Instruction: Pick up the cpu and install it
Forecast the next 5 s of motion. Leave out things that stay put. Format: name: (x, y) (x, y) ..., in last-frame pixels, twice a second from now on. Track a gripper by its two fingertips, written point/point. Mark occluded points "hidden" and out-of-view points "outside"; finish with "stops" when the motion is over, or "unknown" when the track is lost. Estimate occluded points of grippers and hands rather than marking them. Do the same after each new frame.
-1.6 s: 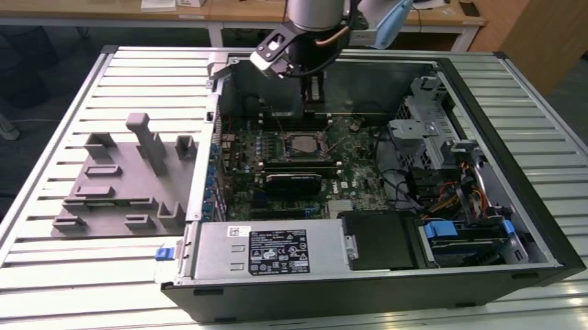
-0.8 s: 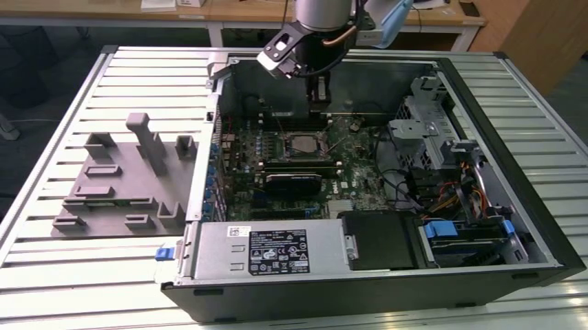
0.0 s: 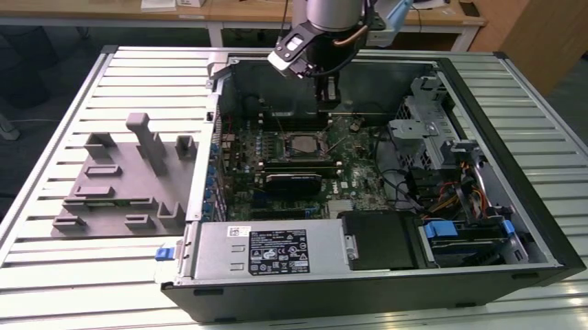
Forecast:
gripper: (322, 119)/(322, 118) (327, 119)/(327, 118) (332, 119)/(332, 118) (338, 119)/(338, 118) (345, 119)/(345, 118) (349, 119)/(349, 119) (353, 121)/(353, 121) (355, 124)/(355, 123) (356, 127)/(356, 127) stops

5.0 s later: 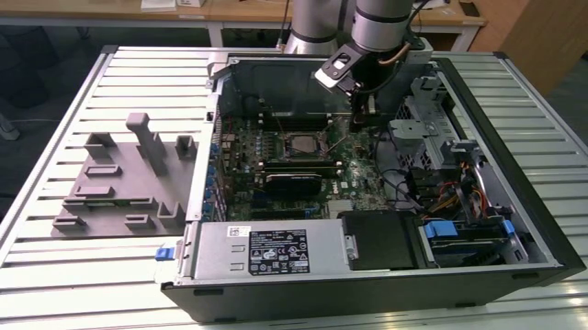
metal CPU socket load plate: (335, 137) (334, 135) (332, 134) (330, 133) (327, 132) (324, 131) (322, 130) (312, 134) (305, 142) stops
gripper: (355, 129)/(355, 129) (354, 129)/(354, 129) (350, 129)/(350, 129) (346, 129)/(346, 129) (340, 129)/(340, 129) (336, 129)/(336, 129) (331, 130)/(331, 129) (326, 130)/(326, 129) stops

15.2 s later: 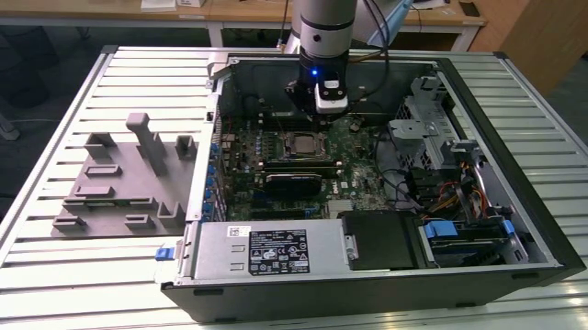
gripper: (317, 130)/(317, 130) (317, 130)/(317, 130) (317, 130)/(316, 130) (316, 130)/(316, 130) (316, 129)/(316, 129) (316, 130)/(316, 130) (315, 132)/(315, 132) (313, 134)/(312, 134) (308, 136)/(307, 136) (304, 137)/(303, 137) (299, 139)/(299, 139)

